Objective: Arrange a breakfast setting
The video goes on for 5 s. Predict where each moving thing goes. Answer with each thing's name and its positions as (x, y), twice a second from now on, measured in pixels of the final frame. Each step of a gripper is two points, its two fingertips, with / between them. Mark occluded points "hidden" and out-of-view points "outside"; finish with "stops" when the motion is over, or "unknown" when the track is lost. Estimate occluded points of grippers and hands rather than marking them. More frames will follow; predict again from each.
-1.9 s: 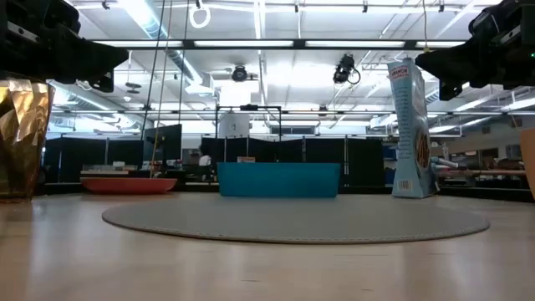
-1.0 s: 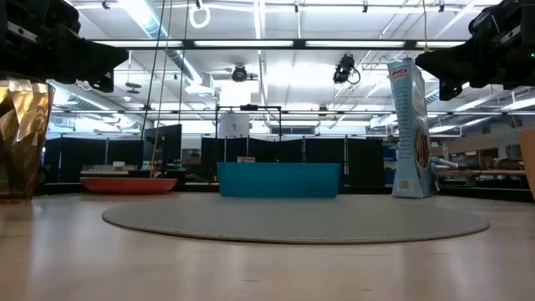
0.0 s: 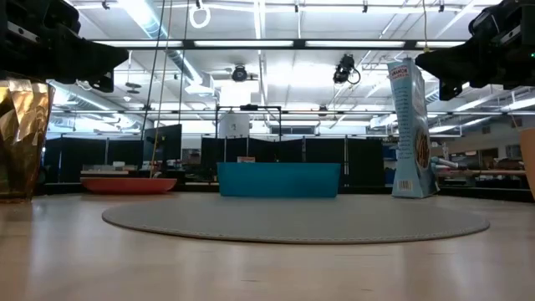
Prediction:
metal spoon: hidden hidden hidden hidden hidden hidden hidden hidden (3, 130) (5, 105) (15, 60)
robot's left gripper: (126, 55)/(126, 55) (126, 55)/(126, 55) (125, 31)/(125, 31) (136, 7)/(135, 7) (136, 4)/outside (56, 26)/(33, 2) (3, 37)/outside outside outside outside outside
robot's right gripper: (416, 61)/(414, 63) (416, 61)/(414, 63) (416, 61)/(414, 63) (416, 55)/(414, 57) (416, 48)/(415, 50) (414, 51)/(410, 57) (410, 56)/(407, 65) stops

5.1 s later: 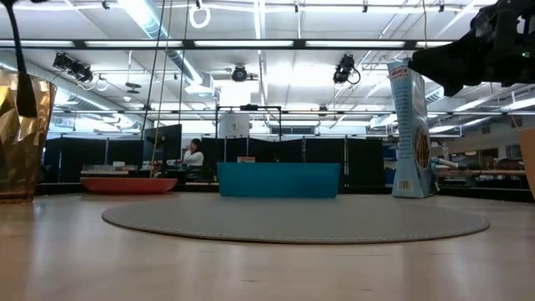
metal spoon: (17, 50) (48, 15) (141, 46) (234, 77) (294, 107) (299, 115) (302, 115) (306, 114) (309, 114) (338, 113) (372, 121)
robot's left gripper: outside outside outside (200, 24)/(199, 24) (237, 79)/(235, 80) (242, 89)/(241, 90) (244, 88)/(243, 89) (244, 88)/(242, 90) (251, 86)/(243, 93) (226, 71)/(213, 81) (216, 78)/(213, 80)
robot's right gripper: (411, 58)/(407, 66) (410, 63)/(407, 70) (408, 37)/(402, 49) (359, 11)/(352, 25) (313, 51)/(301, 66) (290, 111)/(283, 116) (285, 108)/(280, 114) (285, 110)/(283, 112) (284, 112)/(284, 113) (322, 118)/(322, 119) (357, 123)/(359, 124)

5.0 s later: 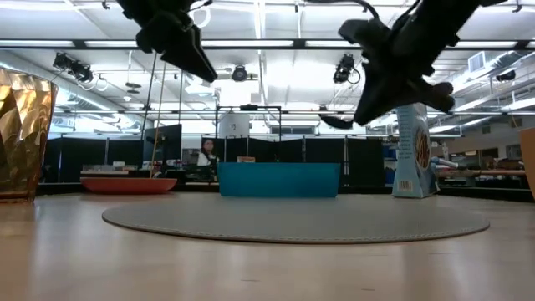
metal spoon: (372, 121) (431, 179) (432, 188) (433, 197) (435, 207) (430, 206) (411, 200) (406, 201) stops
robot's left gripper: (216, 78)/(213, 80) (215, 83)/(213, 85) (218, 80)/(217, 82) (219, 79)/(218, 81) (219, 79)/(218, 81) (219, 78)/(219, 80) (219, 78)/(219, 79) (219, 78)/(219, 79) (233, 56)/(230, 52) (242, 24)/(238, 15) (248, 32)/(241, 22)
robot's right gripper: (357, 123)/(359, 124) (398, 175)/(400, 176) (401, 194)/(405, 196) (398, 202)/(409, 205) (409, 204)/(420, 206) (406, 203)/(409, 204) (387, 196)/(391, 198) (382, 196)/(393, 199) (382, 119)/(393, 125) (484, 85)/(492, 89) (531, 91)/outside

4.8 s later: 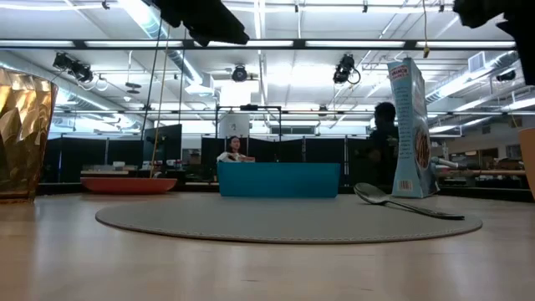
orange cup: (532, 164) (532, 164) (531, 164) (491, 140) (419, 135) (344, 153) (328, 160) (327, 164) stops
robot's left gripper: (247, 38)/(241, 29) (244, 23)/(236, 11) (238, 17)/(229, 5) (213, 18)/(202, 7) (207, 42)/(200, 34) (186, 35)/(178, 27) (181, 30)/(173, 21) (183, 28)/(176, 19) (190, 12)/(182, 2) (195, 0)/outside (194, 2)/outside
robot's right gripper: (533, 85)/outside (533, 123)/outside outside (512, 125)/(512, 125) (391, 94)/(391, 95) (341, 139)/(341, 139) (338, 151)/(337, 151) (339, 143)/(333, 144) (354, 75)/(348, 79) (508, 9)/(498, 28) outside

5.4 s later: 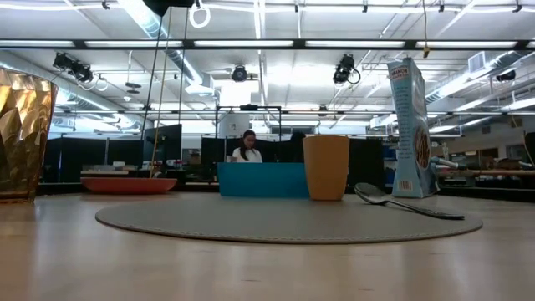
green bowl: hidden hidden hidden hidden hidden (326, 58) (312, 96) (297, 134) (289, 158) (289, 164) (289, 169)
robot's left gripper: (192, 2)/outside (188, 10)/outside (178, 1)/outside (183, 10)/outside (193, 24)/(187, 16) (199, 16)/(193, 7) (202, 19)/(198, 11) stops
robot's right gripper: outside outside outside outside outside (381, 52)/(379, 52) (343, 117)/(342, 117) (354, 147)/(352, 146) (347, 151)/(342, 151) (348, 151)/(343, 151) (358, 148)/(344, 148)

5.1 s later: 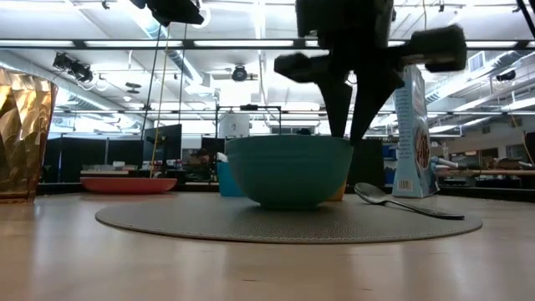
red plate: (129, 185) (129, 185) (129, 185) (129, 185) (129, 184) (129, 182) (129, 180) (147, 150) (159, 80) (166, 19) (157, 3)
robot's left gripper: (203, 21)/(198, 13) (200, 24)/(195, 16) outside (168, 73)/(172, 68) (157, 161)/(164, 162) (153, 182)/(160, 185) (153, 189)/(154, 190) (168, 143)/(169, 143) (175, 50)/(175, 50) outside outside
robot's right gripper: (359, 142)/(343, 141) (343, 53)/(335, 54) (333, 53)/(327, 55) (309, 57)/(303, 59) (325, 68)/(318, 71) (327, 70)/(320, 72) (333, 74)/(326, 77) (347, 90)/(340, 91) (365, 65)/(360, 68) (390, 15)/(383, 24) (394, 11)/(387, 20)

